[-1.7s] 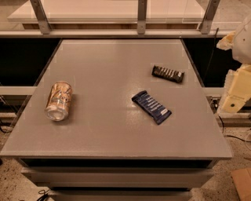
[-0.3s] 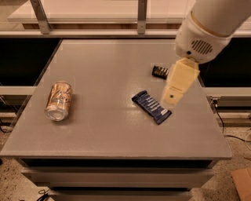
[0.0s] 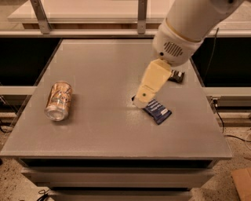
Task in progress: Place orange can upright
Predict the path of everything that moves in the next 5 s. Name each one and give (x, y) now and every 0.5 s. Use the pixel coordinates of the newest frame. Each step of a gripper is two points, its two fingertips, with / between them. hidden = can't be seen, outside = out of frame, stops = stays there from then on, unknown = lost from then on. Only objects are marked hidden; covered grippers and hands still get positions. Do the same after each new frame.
robot gripper: (139, 104)/(161, 49) (138, 104)/(161, 49) (122, 102)/(150, 52) (99, 101)/(134, 56) (74, 101)/(119, 61) (56, 99)/(113, 68) (47, 98)/(108, 71) (43, 98)/(105, 72) (36, 98)/(102, 74) (29, 95)/(95, 76) (23, 91)/(90, 77)

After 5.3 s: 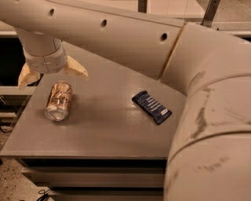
orange can: (59, 101) (59, 101) (59, 101) (59, 101) (59, 101) (55, 99) (51, 94) (49, 88) (48, 84) (41, 83) (41, 82)
robot gripper: (21, 88)/(87, 78) (22, 90)/(87, 83) (23, 93)/(87, 88) (28, 97)/(84, 94) (41, 102)/(74, 101) (40, 100)/(69, 98) (37, 95)/(65, 93) (34, 90)/(64, 85) (32, 86)/(62, 79) (22, 84)/(52, 76) (21, 83)/(49, 73)

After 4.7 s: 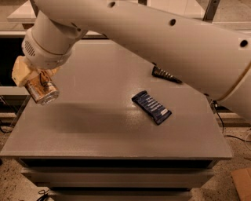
orange can: (39, 83) (41, 82) (44, 81) (47, 79) (49, 76) (48, 74) (46, 75) (45, 76) (45, 76) (46, 78) (44, 81)
robot gripper: (18, 84)/(49, 75) (22, 83)/(49, 72) (26, 82)/(50, 70) (29, 80)/(51, 66) (32, 77)/(51, 63) (33, 77)/(49, 62) (32, 78)/(47, 61) (31, 80)/(45, 61) (31, 80)/(45, 62) (32, 83)/(46, 63) (30, 87)/(44, 66)

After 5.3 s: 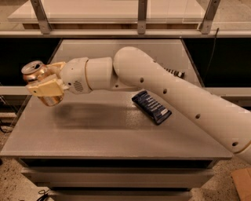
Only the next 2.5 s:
orange can: (43, 83) (38, 87) (37, 89) stops
robot gripper: (29, 90)/(43, 68) (25, 95)/(38, 71) stops

